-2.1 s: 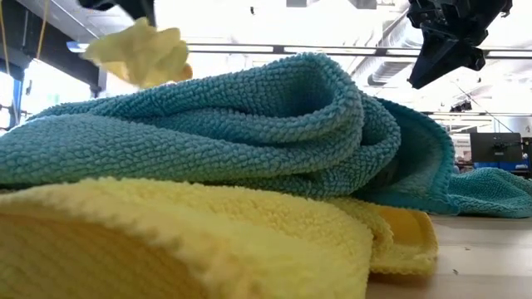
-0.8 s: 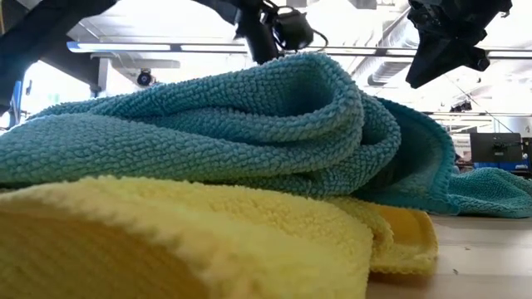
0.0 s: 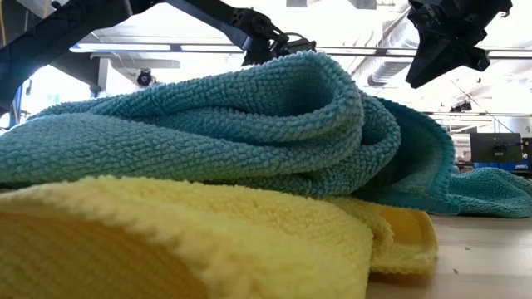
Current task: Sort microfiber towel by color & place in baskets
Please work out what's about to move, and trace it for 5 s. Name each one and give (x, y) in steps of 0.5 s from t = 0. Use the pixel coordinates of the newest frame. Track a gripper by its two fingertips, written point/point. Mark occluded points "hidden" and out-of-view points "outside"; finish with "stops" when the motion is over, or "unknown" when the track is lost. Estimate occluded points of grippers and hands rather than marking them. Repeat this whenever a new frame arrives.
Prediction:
teal microfiber towel: (485, 194) (485, 194) (485, 194) (485, 194) (485, 194) (447, 137) (375, 60) (266, 60) (183, 101) hidden hidden
robot's left gripper: (295, 156)/(297, 156) (293, 118)/(298, 116) (274, 70)/(279, 66) (224, 47)/(230, 40) (178, 43)/(183, 35) (135, 45)/(136, 38) (108, 83)/(108, 78) (105, 73)/(103, 67) (99, 67)/(97, 60) stops
robot's right gripper: (407, 83)/(412, 87) (407, 83)/(412, 87) (439, 119)/(443, 123) (452, 158)/(455, 160) (457, 200)/(461, 200) (437, 140)/(437, 140) outside outside (195, 59)/(195, 59) (181, 124)/(181, 124) (187, 156)/(189, 156)

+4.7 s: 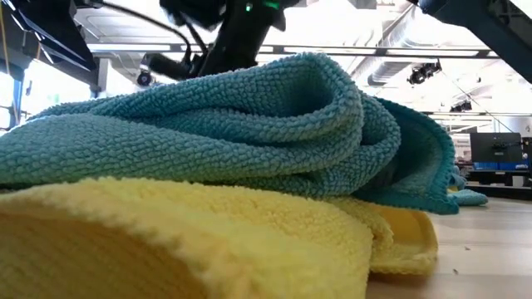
teal microfiber towel: (237, 137) (237, 137) (237, 137) (237, 137) (237, 137) (237, 137) (239, 139) (234, 140) (166, 108) (210, 85) (226, 69)
robot's left gripper: (97, 67)/(94, 60) (97, 67)/(94, 60) (93, 67)/(90, 59) (108, 61)/(106, 51) (152, 24)/(151, 15) outside (188, 119)/(194, 113) (173, 173)/(173, 172) outside outside outside
robot's right gripper: (188, 150)/(188, 150) (183, 154)/(193, 158) (180, 81)/(199, 93) (284, 56)/(286, 57) (388, 44)/(388, 44) (480, 57)/(480, 57) (503, 55)/(503, 55) (503, 55)/(503, 55) (492, 53)/(492, 53) (475, 47)/(475, 47) (451, 44)/(451, 44)

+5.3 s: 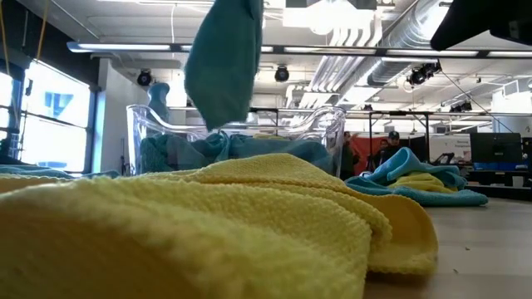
teal microfiber towel: (226, 60) (278, 101) (280, 117) (281, 132) (281, 147) (276, 151) (274, 146) stops
robot's left gripper: outside outside (282, 76)/(282, 76) (289, 137)/(289, 137) (301, 174)/(303, 174) (295, 182)/(308, 180) (292, 131)/(304, 125) (269, 80)/(274, 72) (212, 72)/(213, 65) (157, 66)/(155, 58) (154, 58)/(153, 50)
robot's right gripper: (435, 51)/(435, 51) (433, 54)/(433, 54) (435, 57)/(435, 57) (436, 58)/(436, 58) (438, 61)/(438, 61) (445, 63)/(445, 63) (445, 63)/(445, 63) (432, 67)/(432, 67) (390, 80)/(398, 86) (389, 122)/(407, 125) (407, 175)/(427, 177)

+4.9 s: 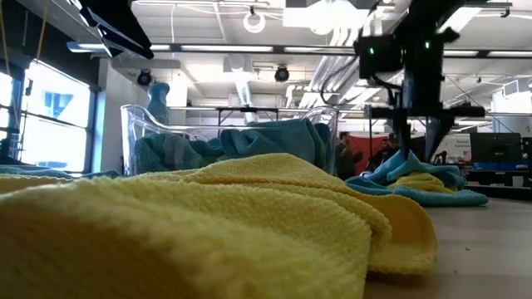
yellow microfiber towel: (421, 184) (422, 184) (402, 155) (382, 126) (397, 94) (300, 65) (263, 74) (238, 96) (233, 118) (229, 146) (229, 148)
robot's left gripper: (154, 57)/(152, 49) (157, 59)/(157, 51) (162, 56)/(162, 48) (162, 56)/(162, 48) (162, 56)/(162, 48) (164, 58)/(164, 51) stops
robot's right gripper: (405, 162)/(424, 163) (420, 200)/(440, 202) (429, 165)/(429, 165) (398, 60)/(398, 60) (363, 18)/(363, 18) outside outside (246, 13)/(246, 13) (253, 75)/(253, 75) (241, 140)/(241, 140) (243, 173)/(244, 174)

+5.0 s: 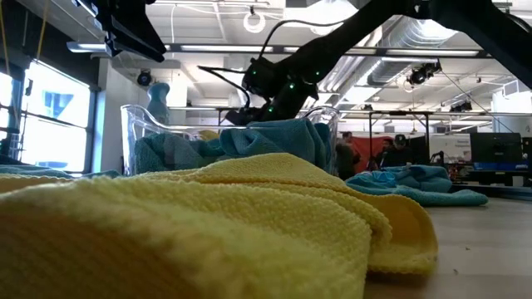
robot's left gripper: (165, 59)/(167, 53) (164, 60)/(166, 53) (164, 60)/(165, 54) (163, 60)/(166, 54) (163, 60)/(166, 54) (162, 61)/(164, 54) (158, 61)/(160, 54) (147, 51)/(148, 45) (63, 53)/(70, 50) outside outside
robot's right gripper: (243, 173)/(244, 174) (242, 140)/(251, 145) (225, 103)/(231, 107) (233, 159)/(233, 159) (236, 152)/(236, 152) (260, 100)/(260, 100) (335, 73)/(335, 73) (400, 71)/(400, 71) (456, 77)/(456, 77) (478, 76)/(478, 76) (474, 75)/(474, 75)

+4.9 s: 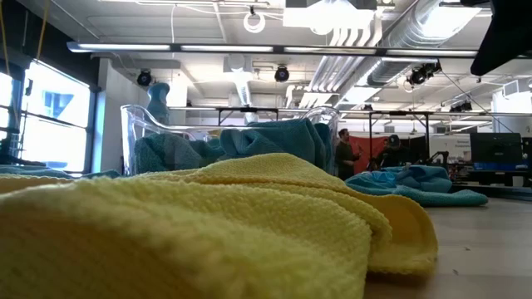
teal microfiber towel: (274, 146) (274, 146) (274, 146) (274, 146) (274, 146) (274, 146) (274, 146) (274, 146) (275, 149) (279, 158) (288, 159)
teal microfiber towel: hidden hidden hidden (47, 22) (160, 48) (216, 66) (201, 71) (212, 112) (220, 129) (229, 140) (239, 140)
robot's left gripper: outside outside outside outside outside outside outside (231, 65)/(231, 65) (263, 123)/(263, 123) (276, 175)/(276, 175) (290, 177)/(290, 177)
robot's right gripper: (477, 76)/(477, 76) (473, 74)/(473, 74) (473, 74)/(473, 74) (469, 74)/(469, 74) (464, 72)/(464, 72) (452, 69)/(452, 69) (441, 73)/(441, 73) (439, 71)/(439, 71) (437, 73)/(437, 73) (439, 77)/(439, 77) (440, 78)/(440, 78)

